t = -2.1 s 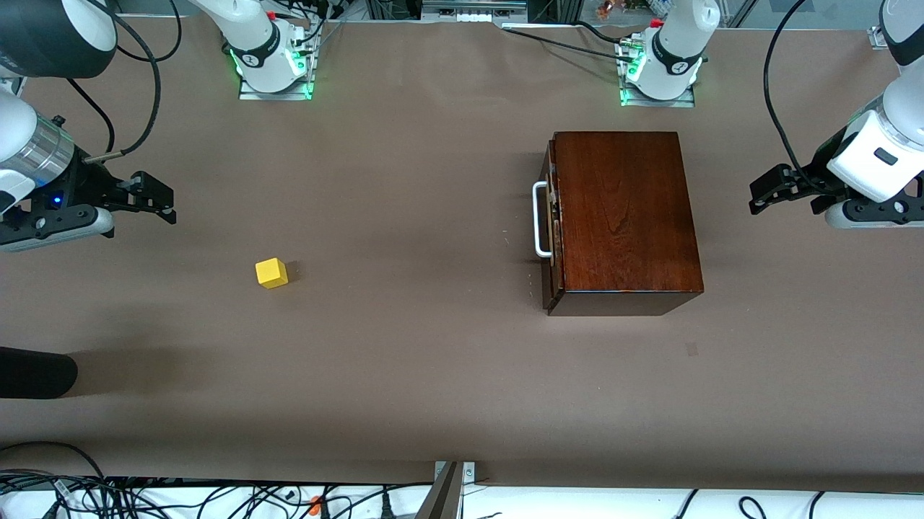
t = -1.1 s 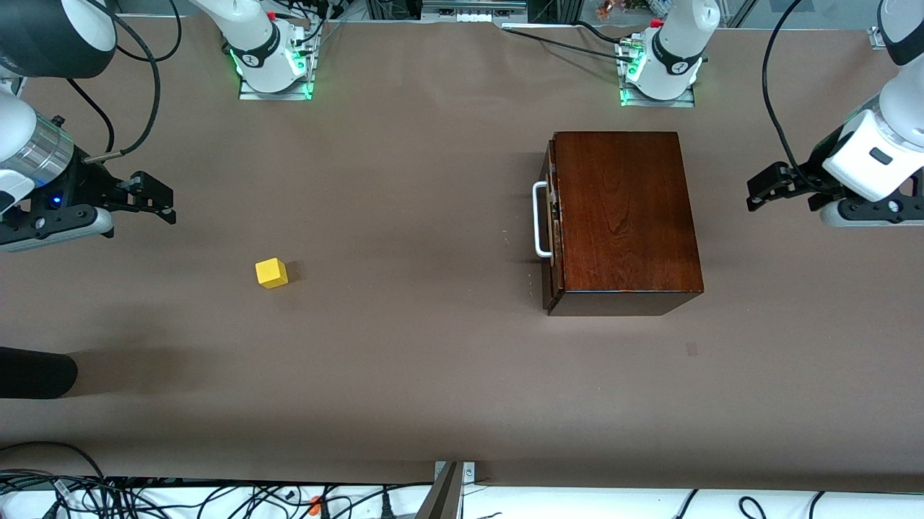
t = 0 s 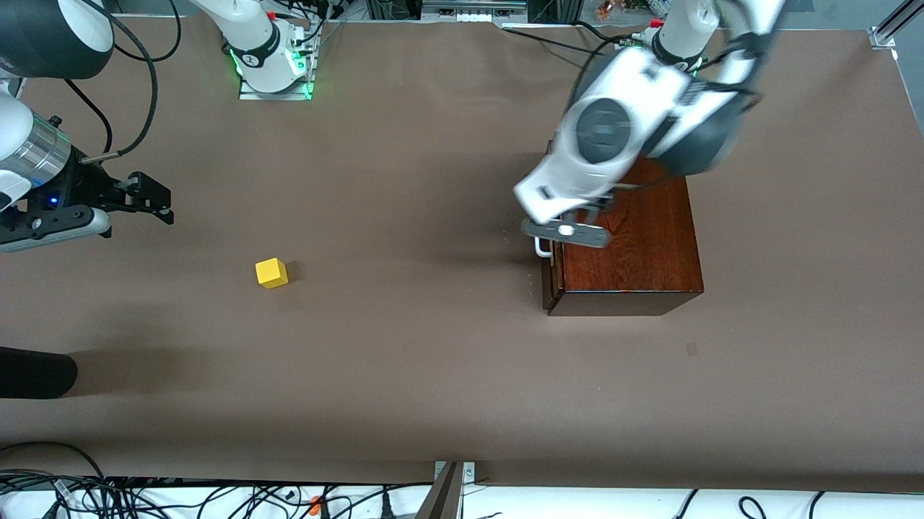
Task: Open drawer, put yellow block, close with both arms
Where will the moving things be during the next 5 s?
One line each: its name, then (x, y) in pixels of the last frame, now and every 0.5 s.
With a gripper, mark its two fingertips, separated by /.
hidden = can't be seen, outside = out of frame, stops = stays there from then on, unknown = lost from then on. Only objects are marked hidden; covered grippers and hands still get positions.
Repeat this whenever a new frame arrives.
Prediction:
wooden drawer with white handle: (616, 221) (616, 221) (616, 221) (616, 221) (616, 221) (616, 221) (607, 221) (597, 221) (592, 221) (587, 221) (584, 221)
robot's left gripper: (539, 199)/(586, 207) (497, 207)/(540, 210) (505, 219)/(546, 218) (503, 219)/(543, 218) (505, 222)/(545, 220) (499, 225)/(538, 224) (488, 226)/(528, 224) (475, 225)/(515, 224) (469, 225)/(509, 224) stops
robot's right gripper: (113, 232)/(169, 220) (112, 232)/(169, 220) (112, 232)/(169, 220) (112, 232)/(169, 220) (112, 232)/(169, 220) (112, 232)/(169, 220) (112, 232)/(169, 220) (128, 236)/(182, 223) (168, 234)/(218, 219) (176, 241)/(224, 226) (204, 261)/(248, 248)

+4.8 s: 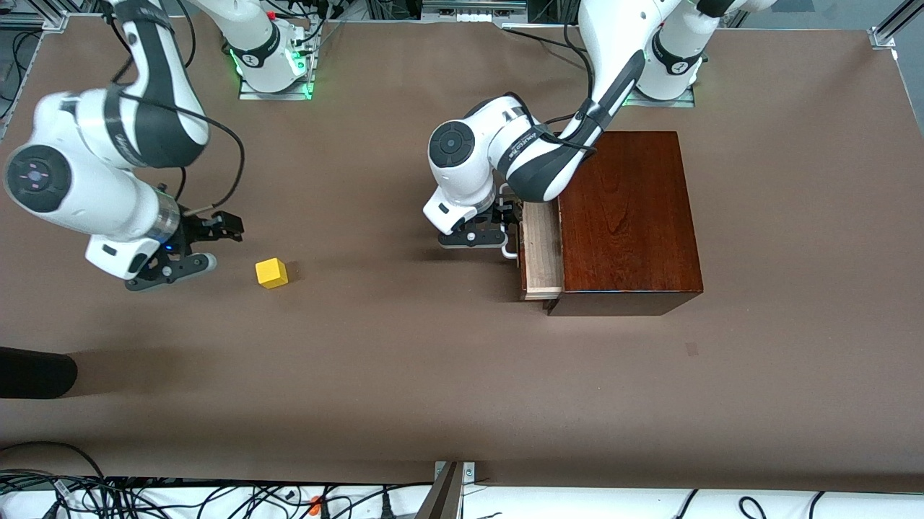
yellow block: (271, 272) (271, 272) (272, 273) (274, 274) (277, 276) (303, 266) (377, 235) (451, 203) (504, 178) (528, 169) (535, 181)
robot's left gripper: (464, 227)/(504, 226) (464, 227)/(504, 226) (458, 226)/(498, 225) (457, 224)/(497, 224) (468, 216)/(509, 213) (521, 193)/(573, 190) (649, 196)/(709, 196) (734, 194)/(796, 200) (753, 183)/(813, 190) stops
robot's right gripper: (192, 251)/(237, 237) (224, 268)/(264, 257) (240, 276)/(278, 265) (250, 278)/(285, 268) (259, 278)/(280, 271) (275, 285)/(296, 277) (317, 279)/(339, 264) (424, 231)/(439, 210) (508, 178)/(517, 157) (528, 177)/(530, 159) (536, 190)/(535, 171)

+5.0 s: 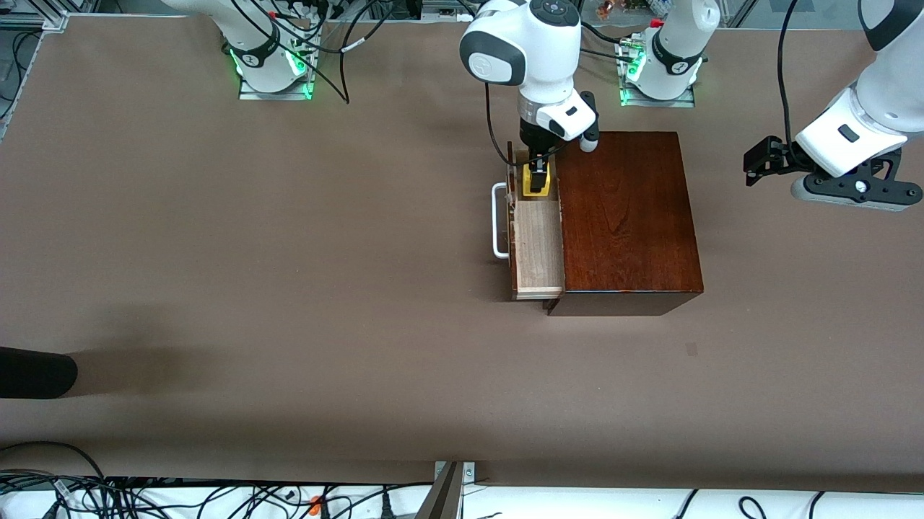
yellow block: (536, 180) (530, 195) stops
robot's left gripper: (751, 180)/(811, 188) (751, 180)/(811, 188) (751, 180)/(811, 188) (751, 180)/(810, 188) (751, 180)/(810, 188) (750, 180)/(810, 188) (708, 178)/(762, 191) (575, 176)/(620, 202) (507, 175)/(537, 210) (481, 196)/(489, 238) (470, 200)/(468, 240)
robot's right gripper: (536, 190)/(535, 171) (531, 204)/(529, 184) (529, 209)/(527, 189) (523, 217)/(521, 189) (528, 206)/(527, 168) (442, 214)/(459, 167) (210, 291)/(254, 243) (103, 202)/(166, 164) (126, 158)/(186, 141) (125, 178)/(182, 172) (127, 182)/(184, 178)

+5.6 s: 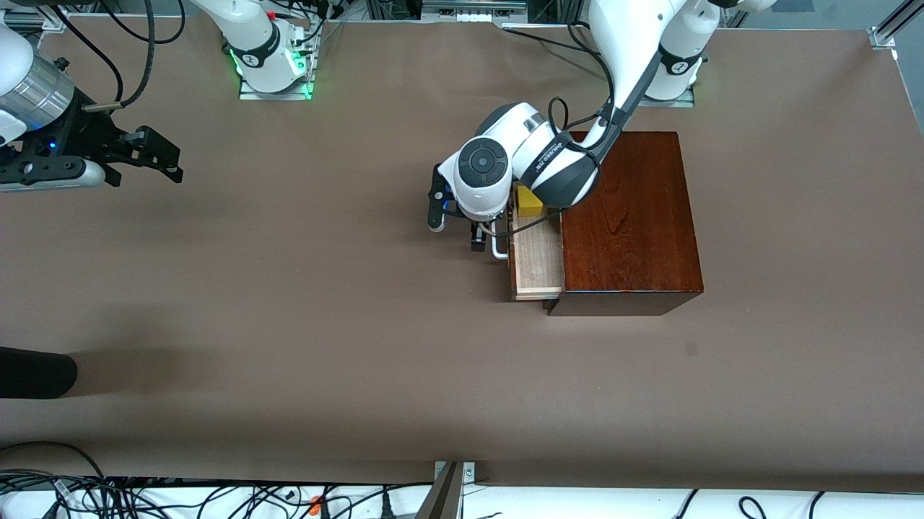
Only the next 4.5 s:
wooden drawer with white handle: (576, 221) (589, 221) (603, 221) (611, 221) stops
robot's left gripper: (484, 202)/(480, 241) (510, 199)/(506, 239) (535, 203)/(534, 245) (541, 203)/(540, 245) (548, 204)/(548, 246) (551, 206)/(550, 248) (553, 207)/(552, 249) (551, 201)/(558, 244) (612, 184)/(645, 223) (712, 195)/(766, 219)

